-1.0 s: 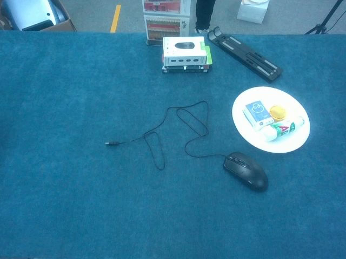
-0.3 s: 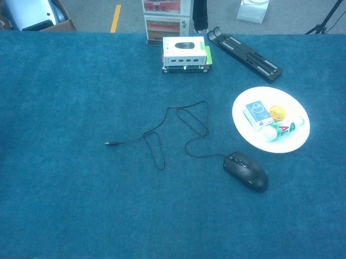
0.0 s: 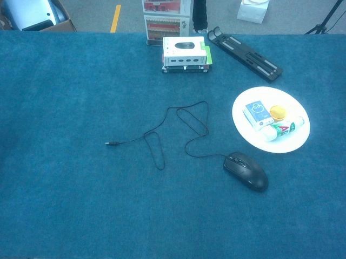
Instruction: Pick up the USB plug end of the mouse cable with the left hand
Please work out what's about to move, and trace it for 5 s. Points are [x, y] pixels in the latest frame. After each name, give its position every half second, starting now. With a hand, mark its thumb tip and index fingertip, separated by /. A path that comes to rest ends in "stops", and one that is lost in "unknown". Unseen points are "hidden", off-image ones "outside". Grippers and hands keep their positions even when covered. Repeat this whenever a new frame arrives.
left robot hand: outside [30, 121]/[27, 99] [63, 124]/[64, 105] [79, 139]/[82, 122] [91, 144]/[95, 133] [100, 144]/[105, 134] [106, 143]/[112, 132] [108, 142]/[112, 130] [110, 146]/[114, 135] [114, 147]/[117, 135] [114, 147]/[118, 137]

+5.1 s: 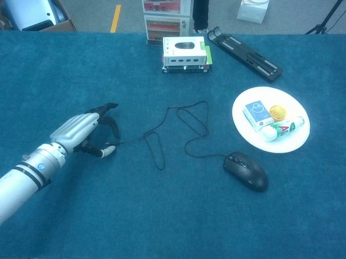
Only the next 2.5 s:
mouse cable USB plug: [112, 144] [112, 144] [111, 144] [112, 144] [111, 129] [90, 114]
left robot hand: [115, 147]/[118, 138] [114, 148]/[116, 141] [114, 146]/[115, 144] [114, 146]/[116, 144] [116, 133]/[116, 129] [95, 119]/[96, 112]

